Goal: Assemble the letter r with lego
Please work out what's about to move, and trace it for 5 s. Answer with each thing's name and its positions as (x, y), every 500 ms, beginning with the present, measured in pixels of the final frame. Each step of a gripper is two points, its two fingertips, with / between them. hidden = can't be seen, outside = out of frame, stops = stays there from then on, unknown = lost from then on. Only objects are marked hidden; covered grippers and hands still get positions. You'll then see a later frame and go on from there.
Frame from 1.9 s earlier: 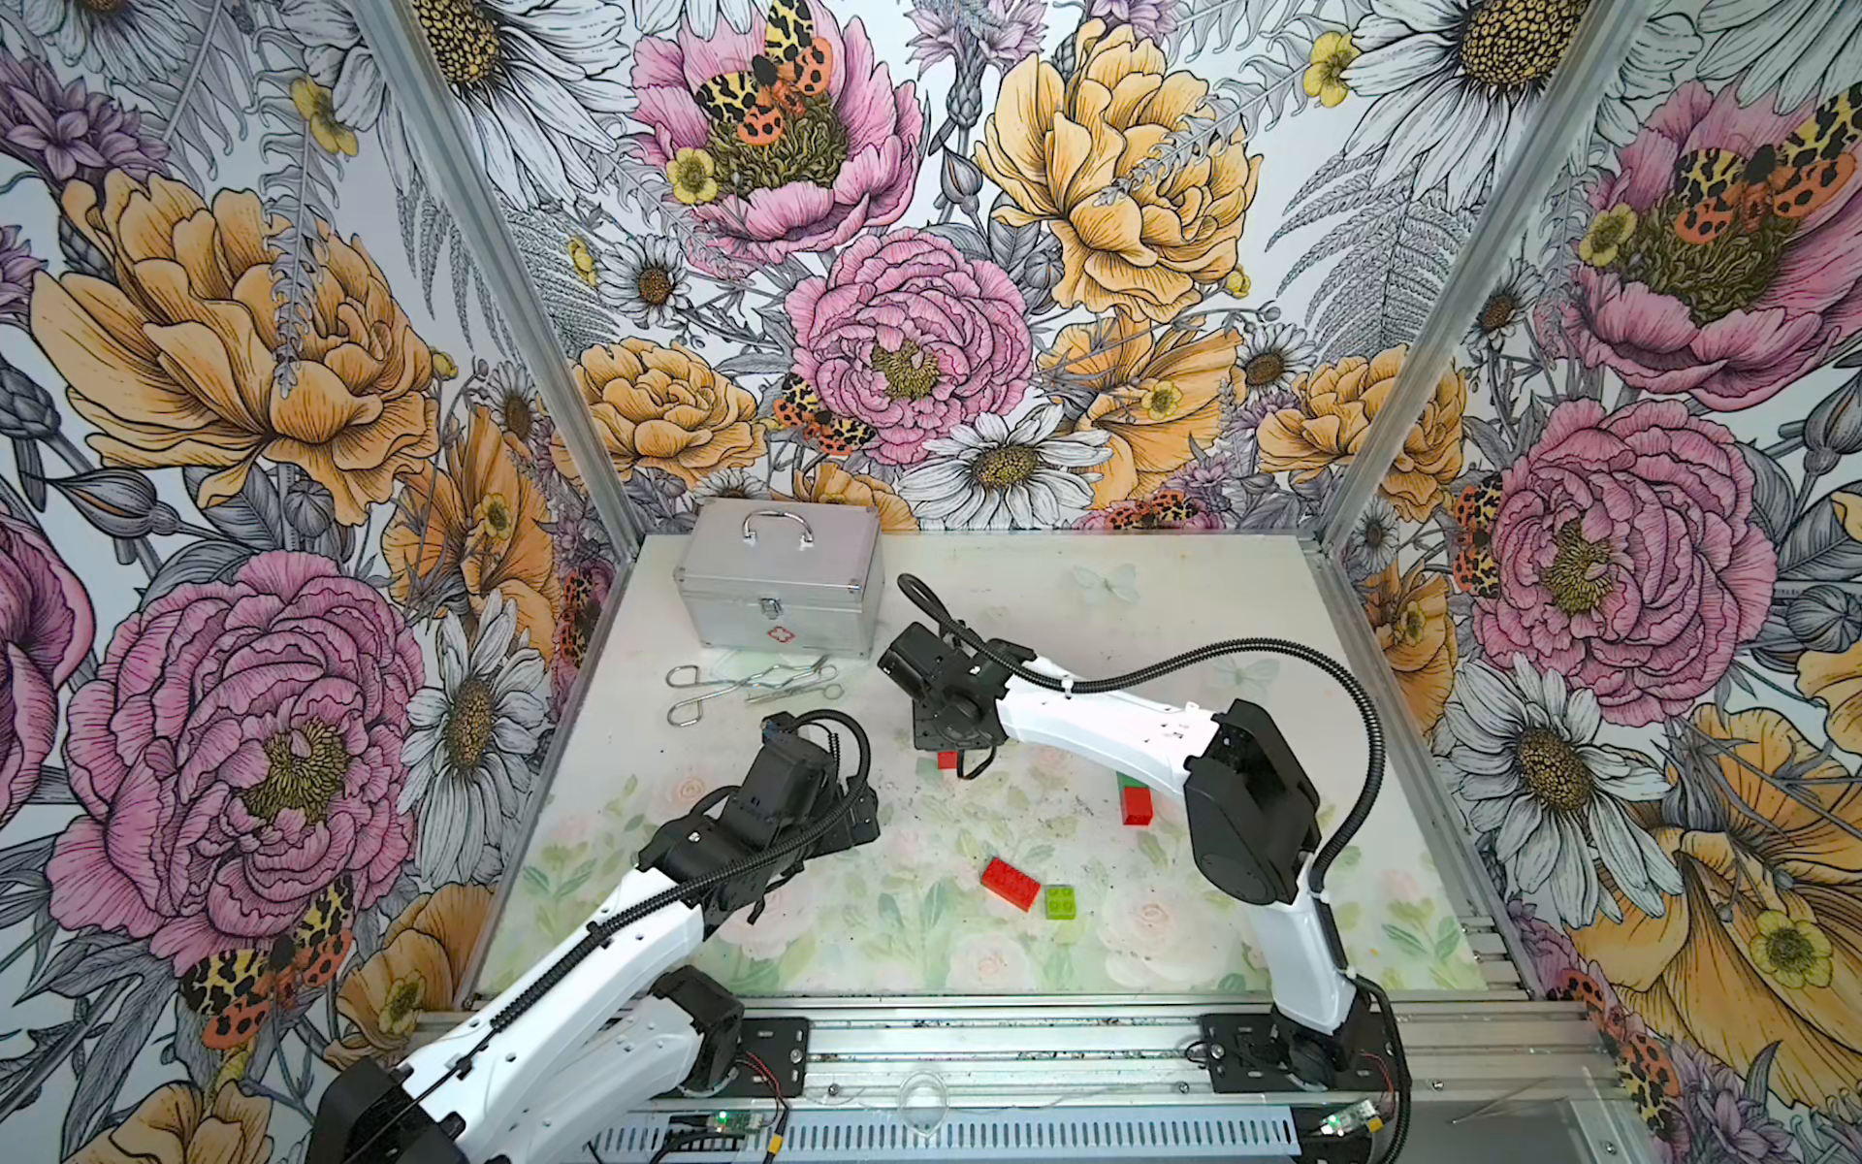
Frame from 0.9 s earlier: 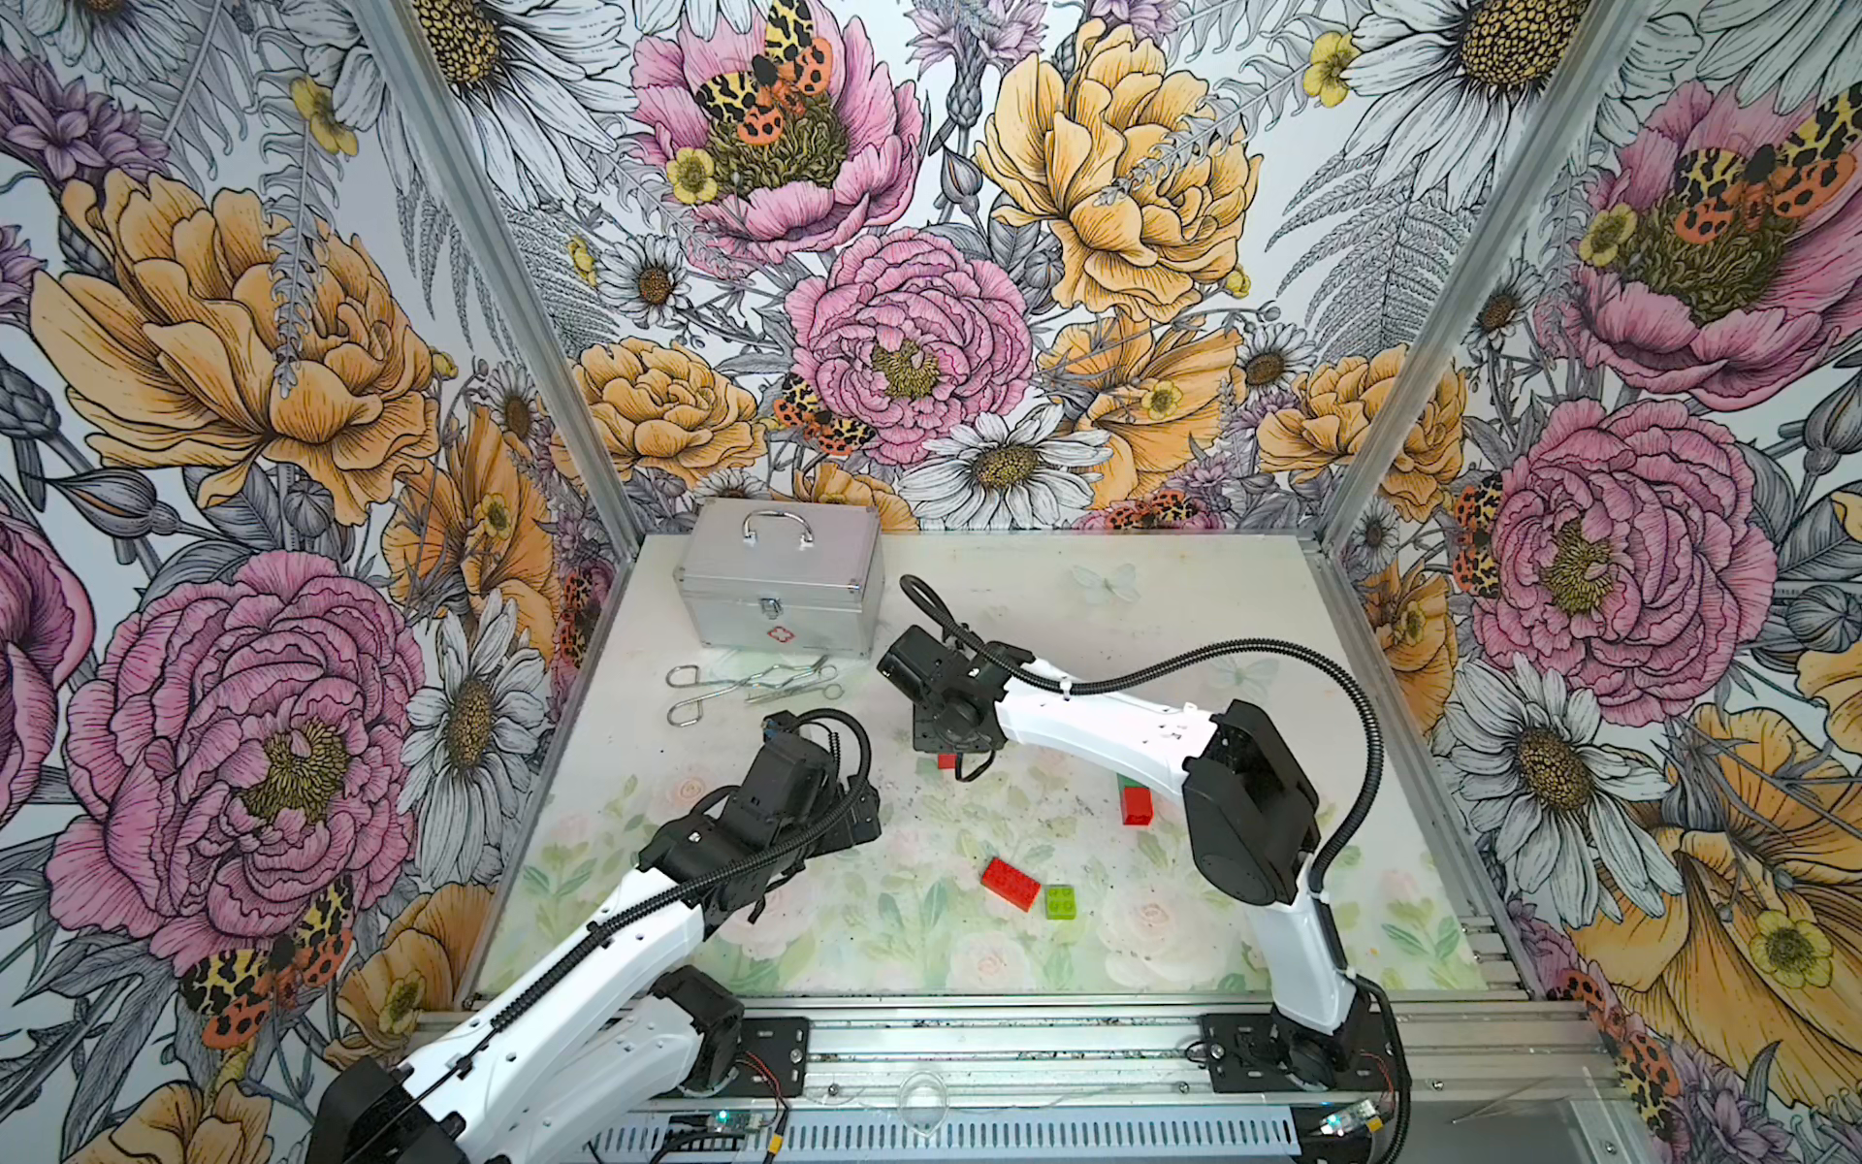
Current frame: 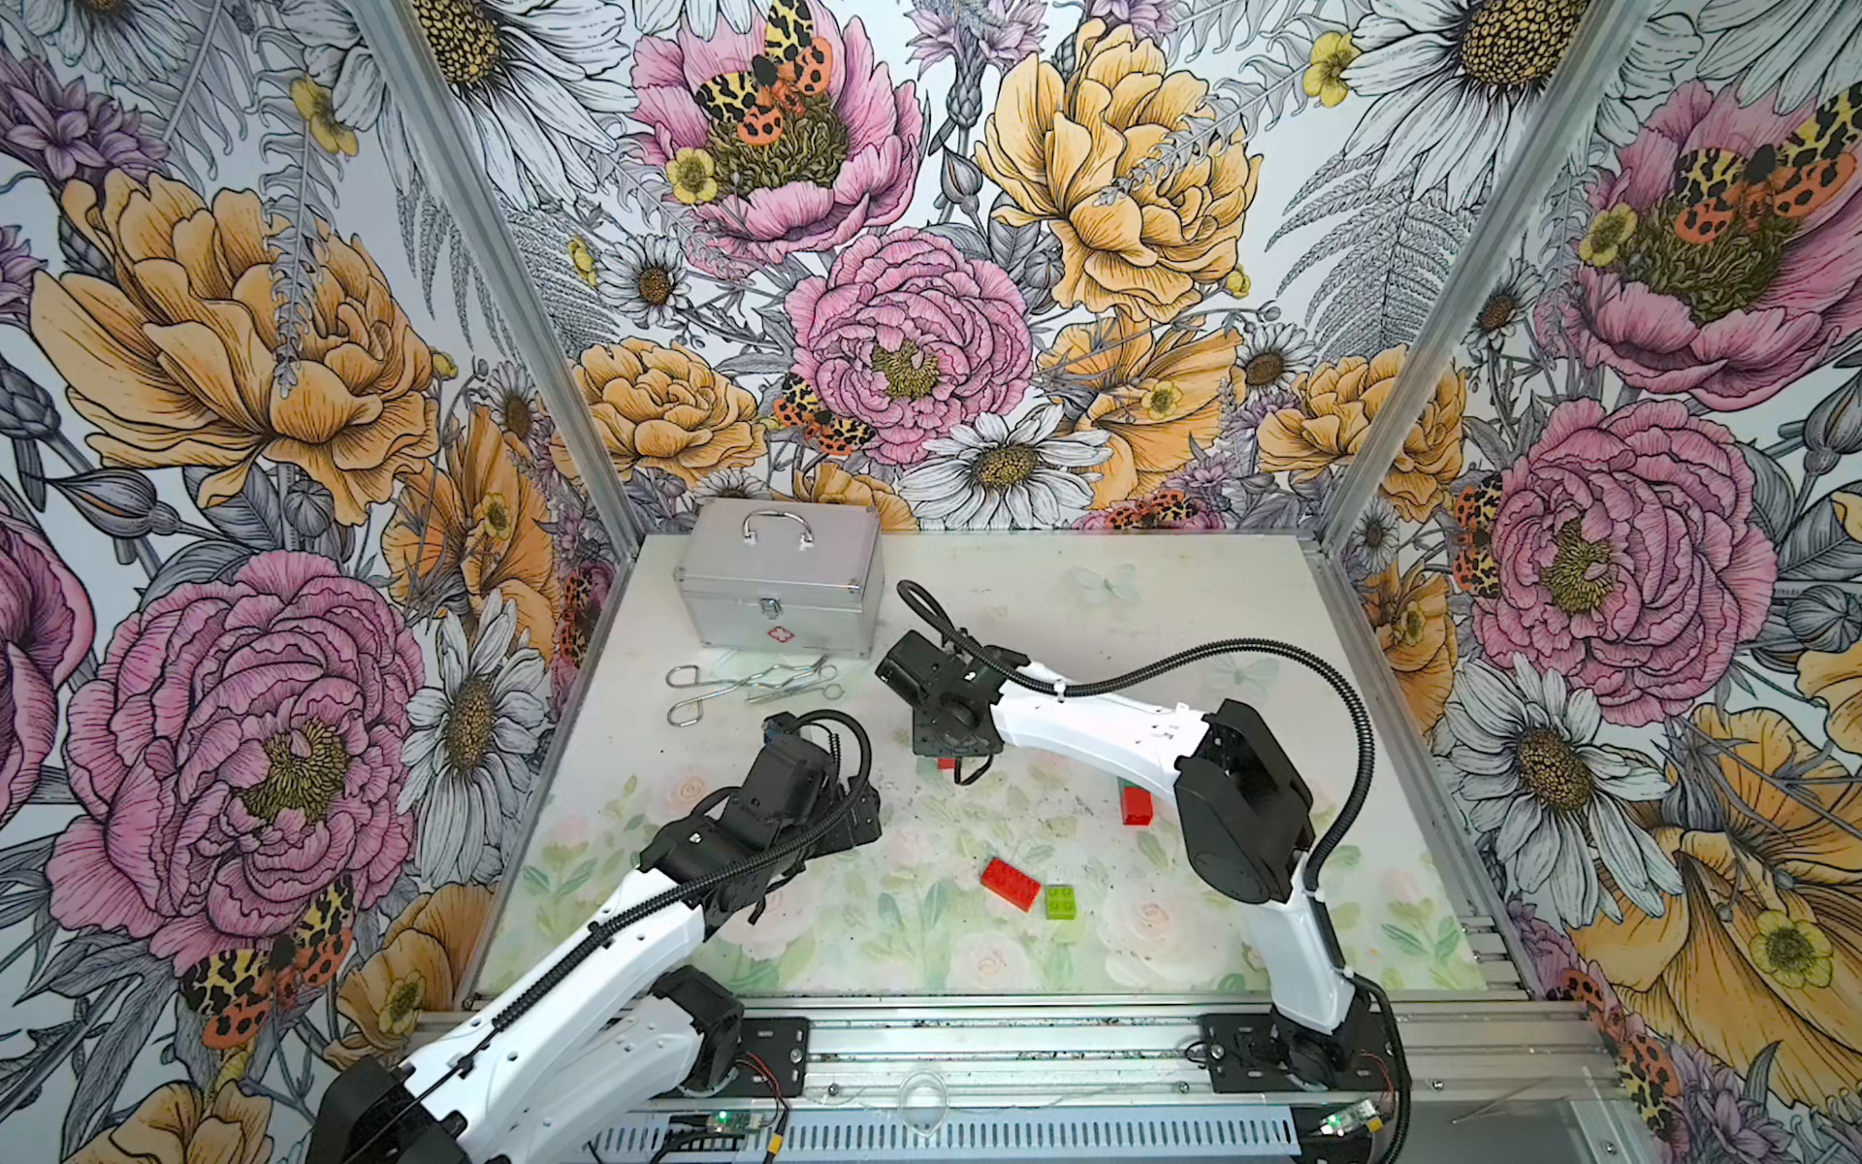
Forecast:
red lego brick: (949, 748) (949, 751) hidden hidden hidden hidden hidden hidden (978, 719) stops
robot's left gripper: (803, 818)/(876, 799) (803, 817)/(876, 798) (803, 818)/(876, 799) (803, 818)/(876, 798) (803, 818)/(876, 798) (799, 821)/(872, 800) (801, 811)/(874, 790) (802, 807)/(874, 785) (799, 804)/(871, 783) (856, 849)/(933, 852) (860, 879)/(936, 882)
robot's right gripper: (938, 734)/(962, 734) (936, 735)/(959, 734) (938, 739)/(962, 739) (940, 740)/(964, 741) (940, 742)/(964, 743) (939, 739)/(963, 739) (965, 712)/(988, 712) (959, 724)/(1000, 721) (968, 713)/(1023, 711) (1040, 860)/(1088, 858) (1041, 888)/(1084, 889)

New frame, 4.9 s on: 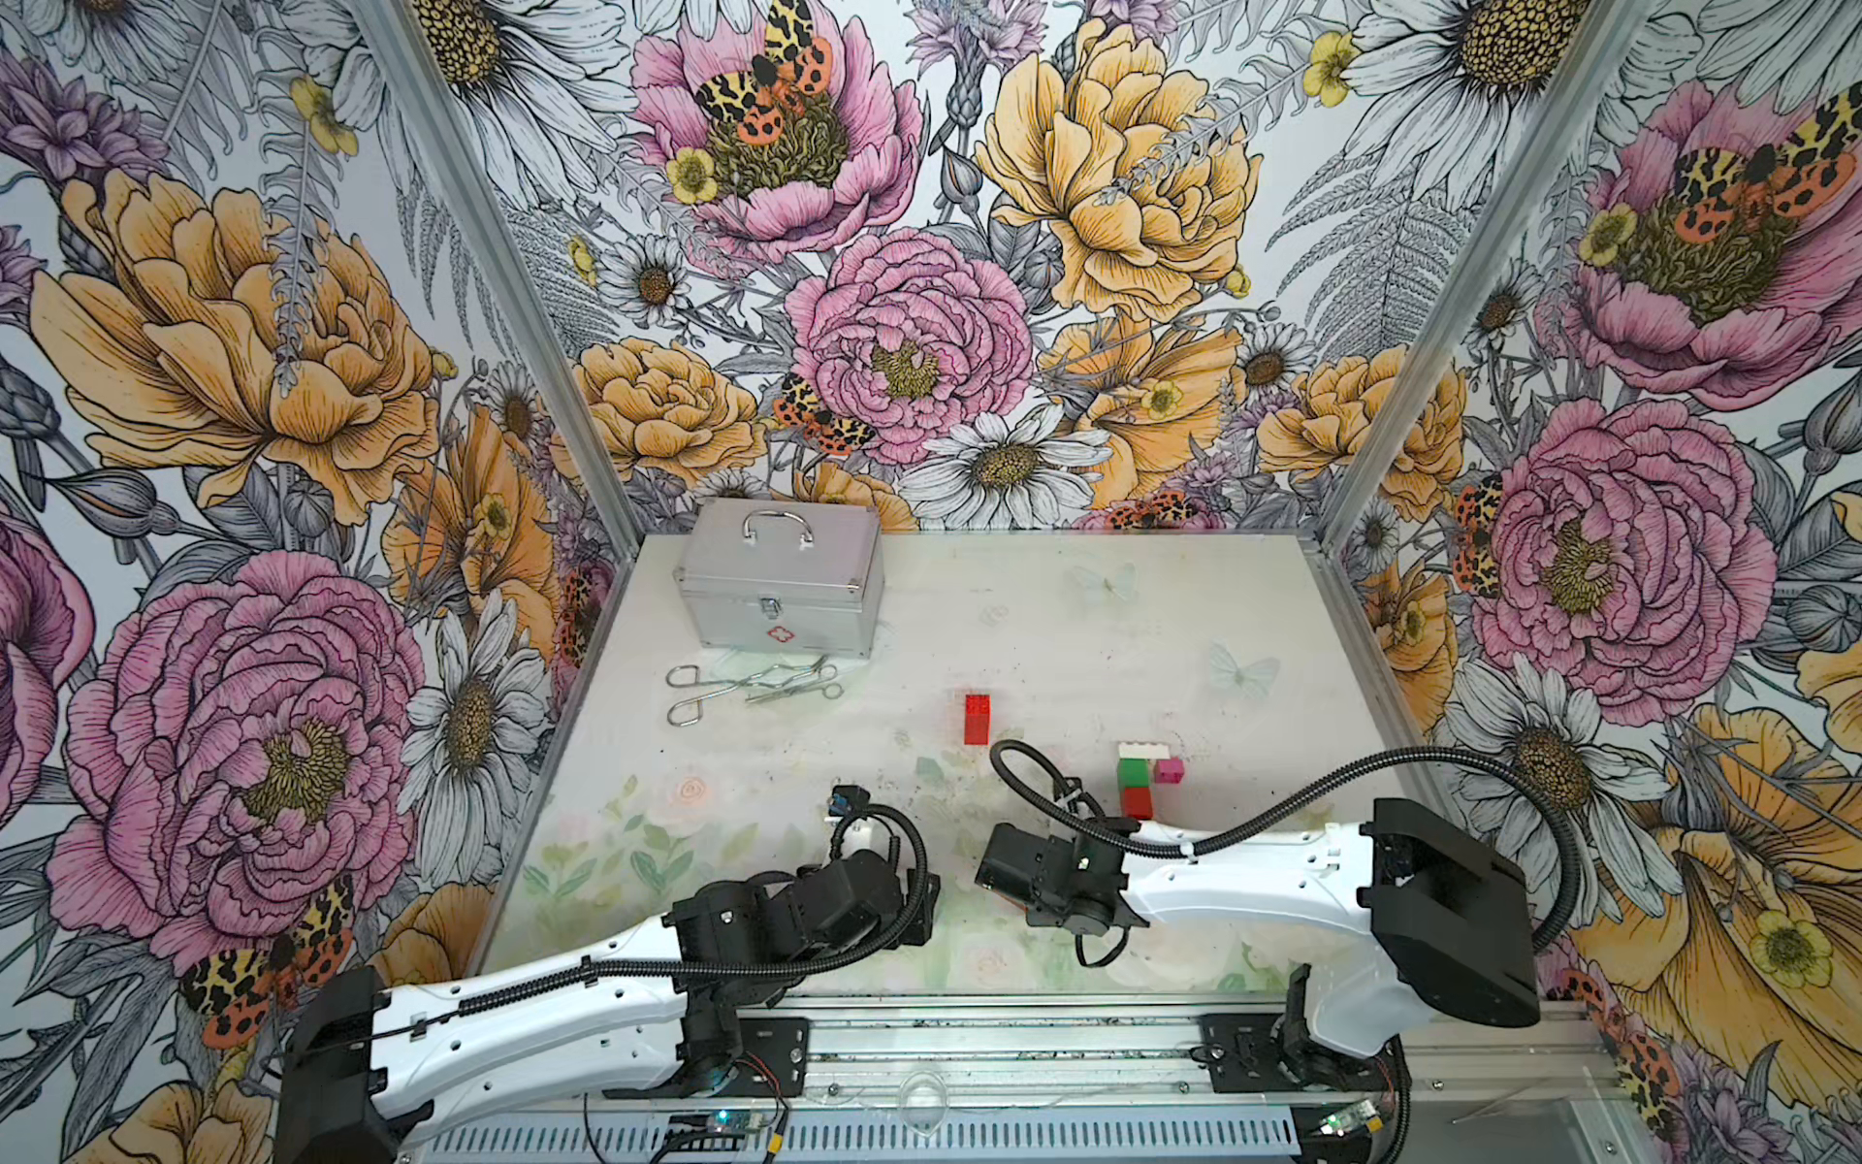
red lego brick: hidden (1001, 876) (1001, 876) (1001, 876) (1001, 876) (1001, 876) (1001, 876) (1001, 876) (1001, 876) hidden (1053, 783)
robot's left gripper: (861, 879)/(937, 884) (860, 872)/(938, 875) (850, 862)/(928, 862) (831, 817)/(909, 808) (838, 785)/(915, 776) (838, 784)/(914, 775) (817, 822)/(891, 810) stops
robot's right gripper: (1044, 888)/(1087, 888) (1042, 895)/(1080, 896) (1050, 896)/(1075, 897) (1066, 761)/(1090, 764) (1064, 729)/(1086, 730) (1052, 731)/(1096, 732) (1006, 778)/(1064, 784) (979, 854)/(1044, 875) (973, 867)/(1033, 892) (978, 872)/(1024, 890) (1021, 799)/(1068, 810)

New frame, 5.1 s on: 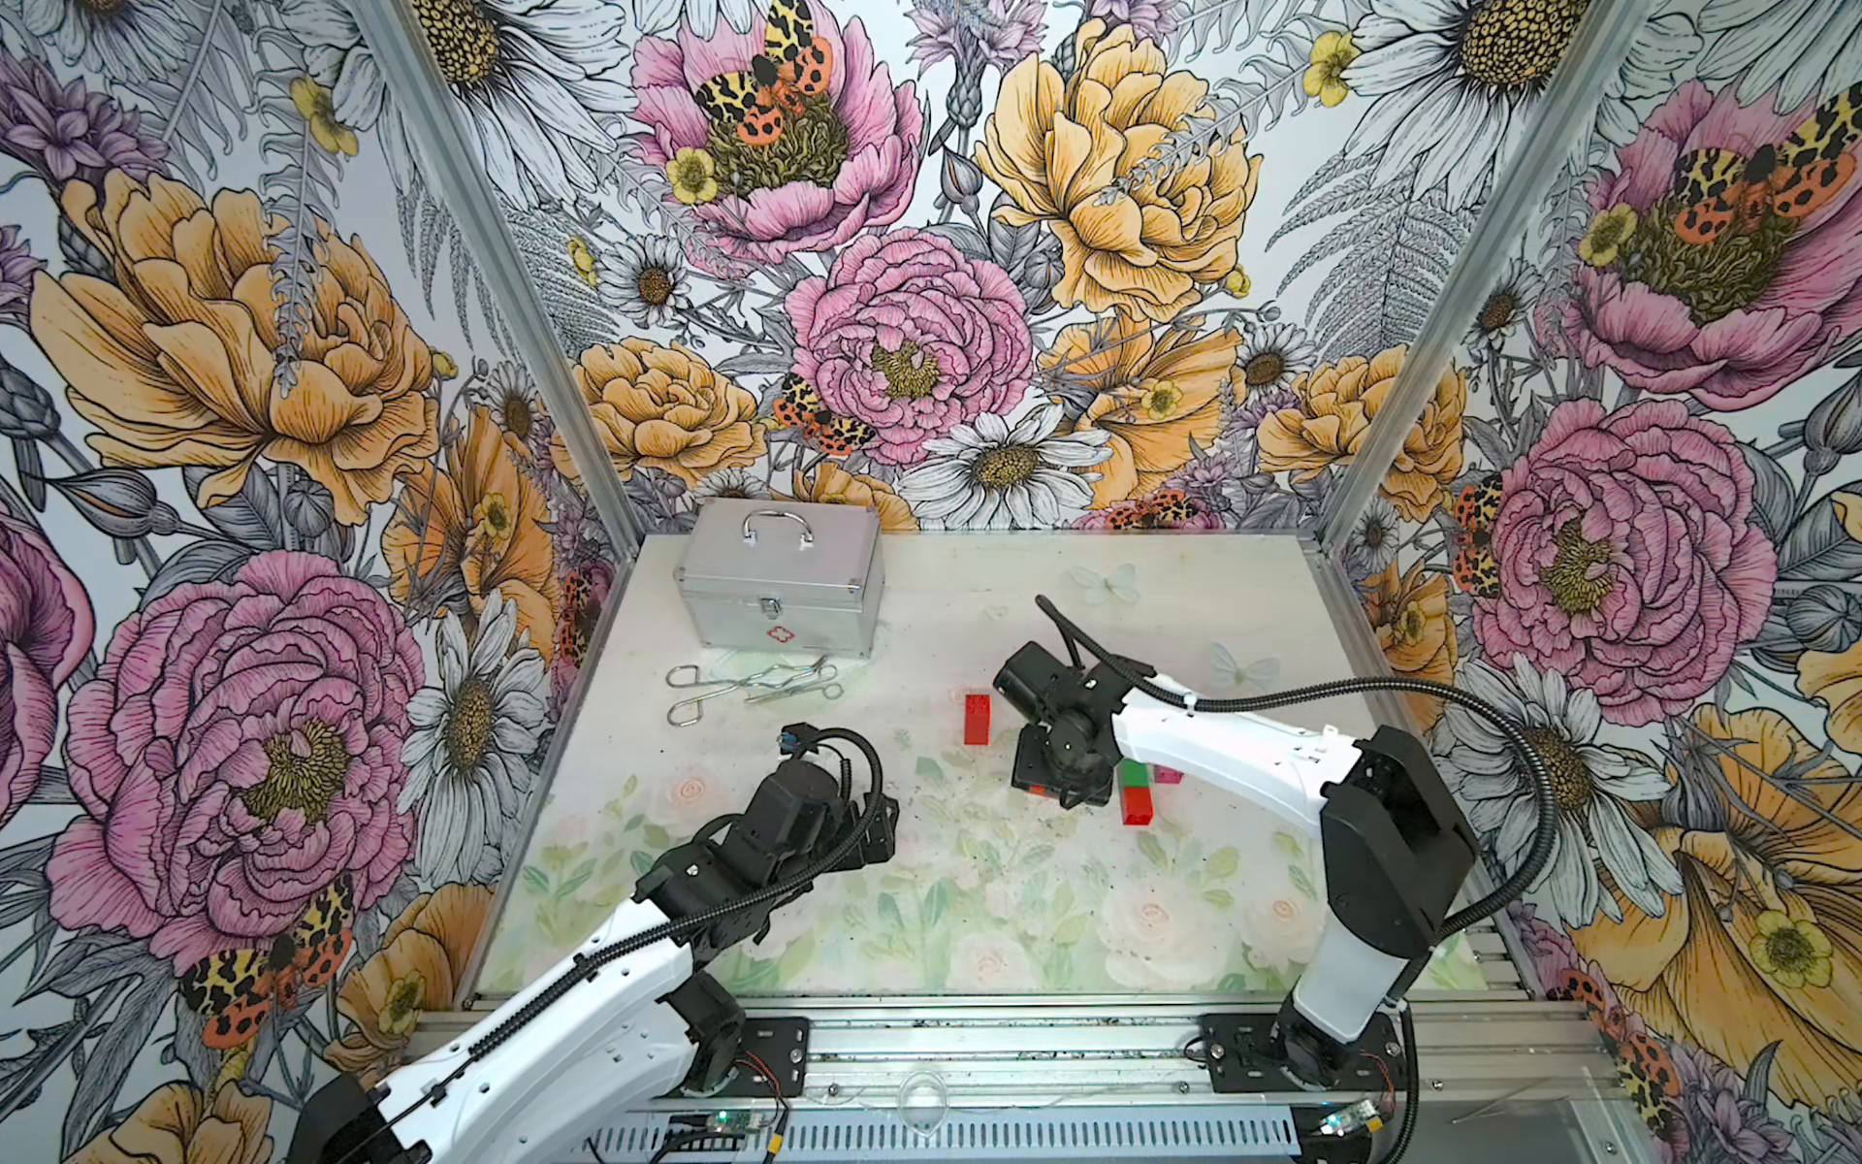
red lego brick: (1053, 783) (1068, 728) stops
robot's left gripper: (823, 818)/(895, 807) (864, 760)/(936, 761) (877, 753)/(948, 760) stops
robot's right gripper: (1028, 781)/(1076, 792) (1044, 726)/(1089, 730) (1035, 728)/(1079, 730) stops

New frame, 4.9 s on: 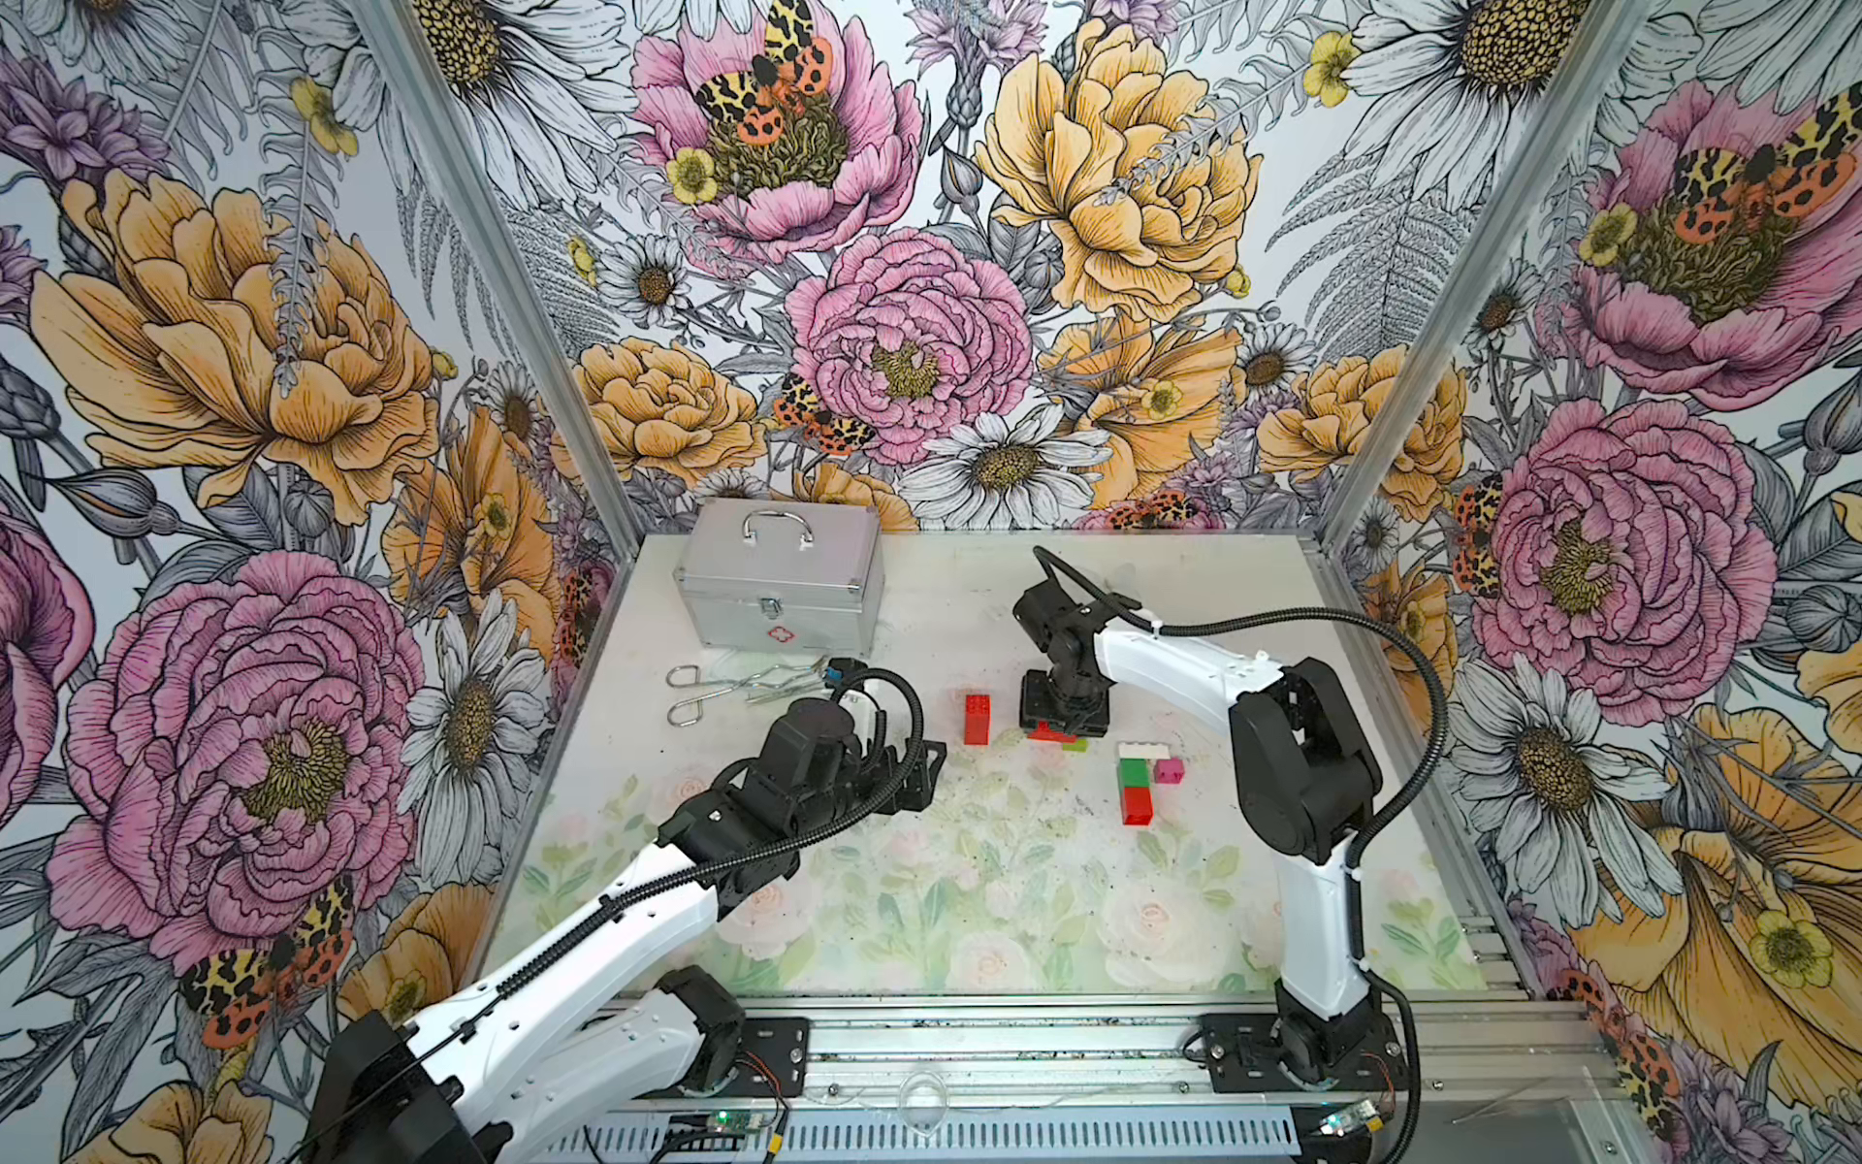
red lego brick: (1056, 730) (1056, 730) (1056, 730) (1058, 733) (1058, 735) (1023, 700) (1006, 699) (999, 701) stops
small lime green lego brick: (1074, 736) (1074, 736) (1074, 736) (1077, 739) (1081, 743) (1046, 706) (1029, 707) (1020, 707) stops
robot's right gripper: (1030, 731)/(1073, 736) (1031, 736)/(1074, 742) (1032, 738)/(1075, 743) (1032, 732)/(1076, 737) (1034, 737)/(1080, 736) (999, 697)/(1046, 696) (982, 699)/(1029, 697) (973, 701)/(1019, 699) stops

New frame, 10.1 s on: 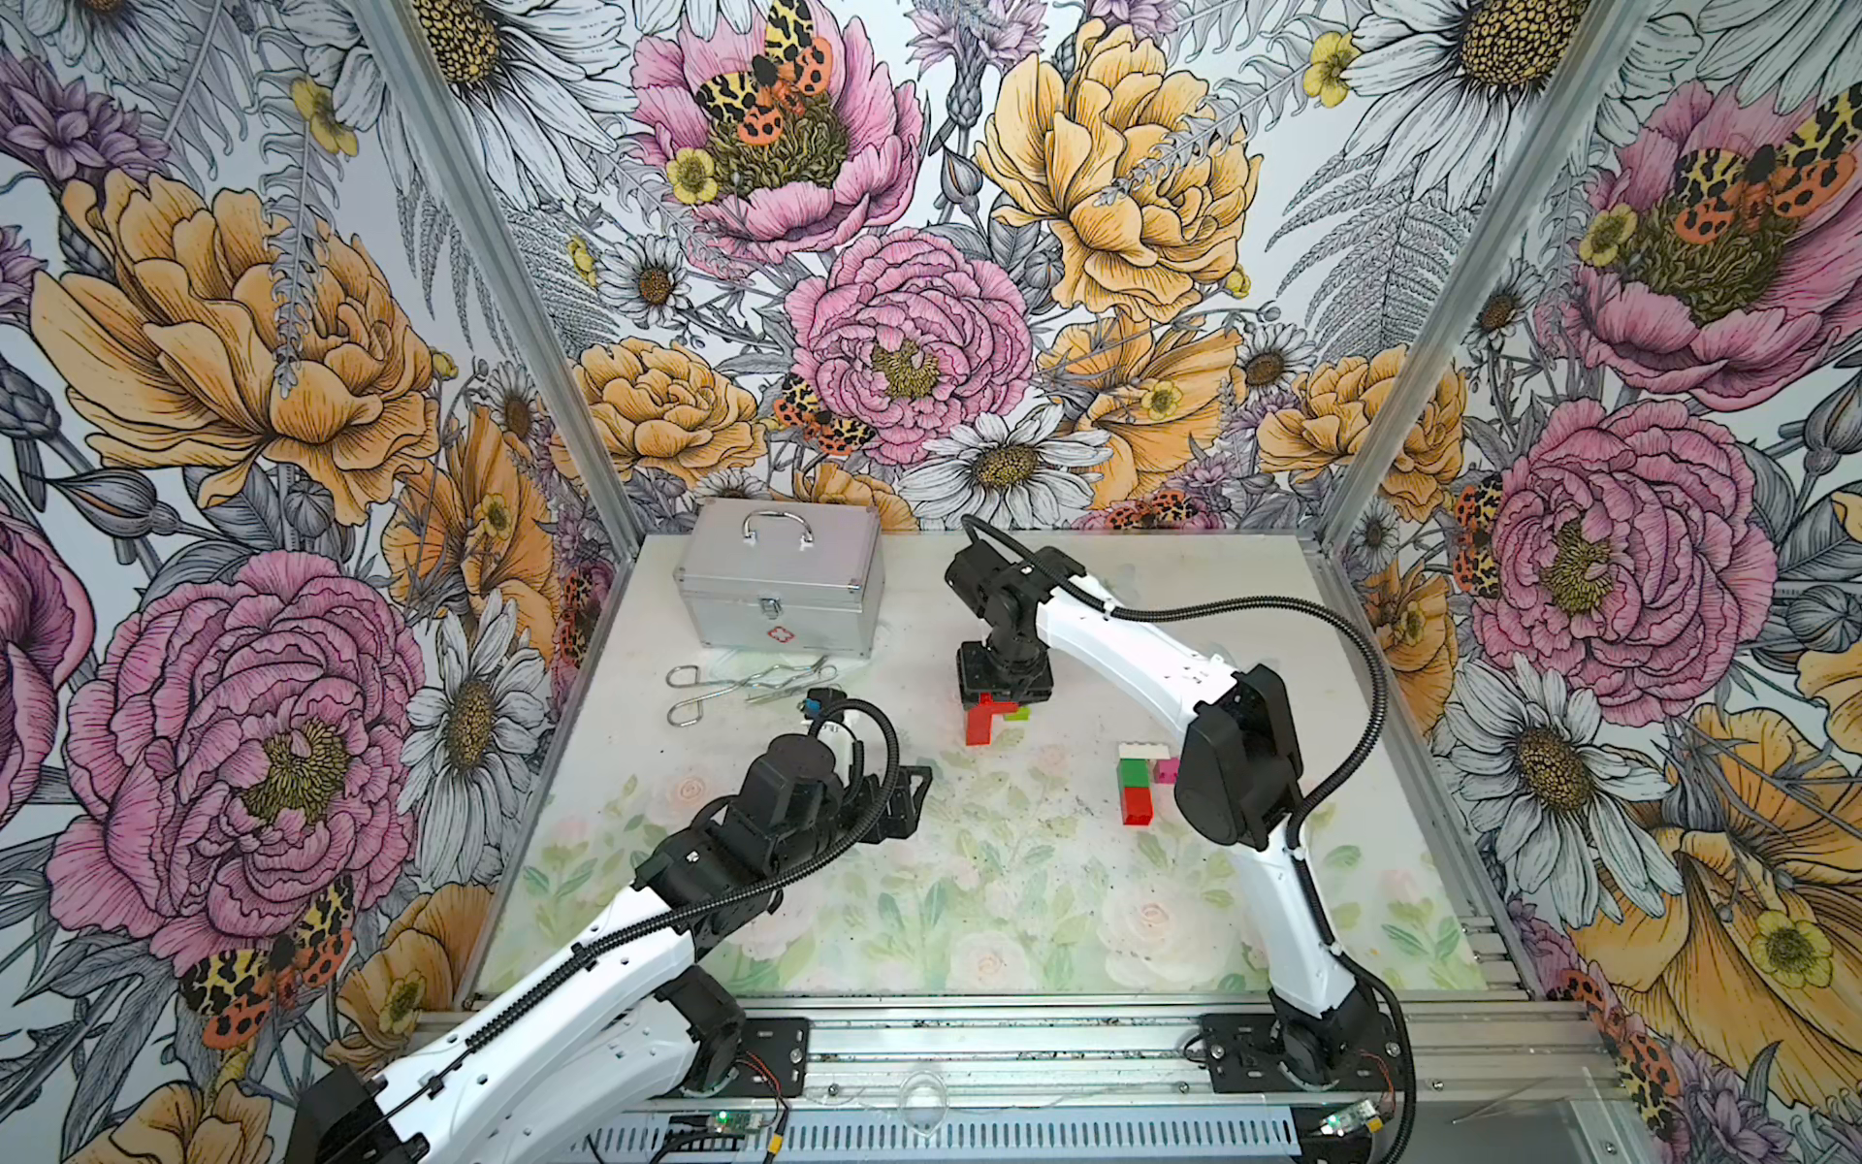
red lego brick: (978, 719) (978, 719) (998, 739) (1053, 812) (1042, 850) (1039, 841) stops
red lego brick: (995, 701) (995, 701) (1012, 719) (1074, 786) (1059, 815) (1053, 803) (1047, 789) stops
small lime green lego brick: (1018, 710) (1018, 710) (1036, 727) (1100, 797) (1082, 829) (1076, 818) (1074, 800) stops
robot's left gripper: (860, 771)/(929, 774) (861, 776)/(929, 779) (862, 777)/(929, 779) (882, 786)/(948, 798) (880, 791)/(948, 803) (871, 785)/(940, 793) (868, 771)/(937, 777) (867, 774)/(937, 781) (857, 772)/(929, 776) (812, 730)/(888, 724) (731, 711)/(813, 701)
robot's right gripper: (972, 707)/(1017, 705) (971, 712)/(1016, 710) (989, 720)/(1036, 716) (1046, 789)/(1097, 787) (1032, 823)/(1082, 819) (1029, 803)/(1077, 802) (1020, 768)/(1073, 765) (1026, 769)/(1079, 767) (1038, 746)/(1097, 736) (1111, 704)/(1177, 705) (1198, 700)/(1277, 716)

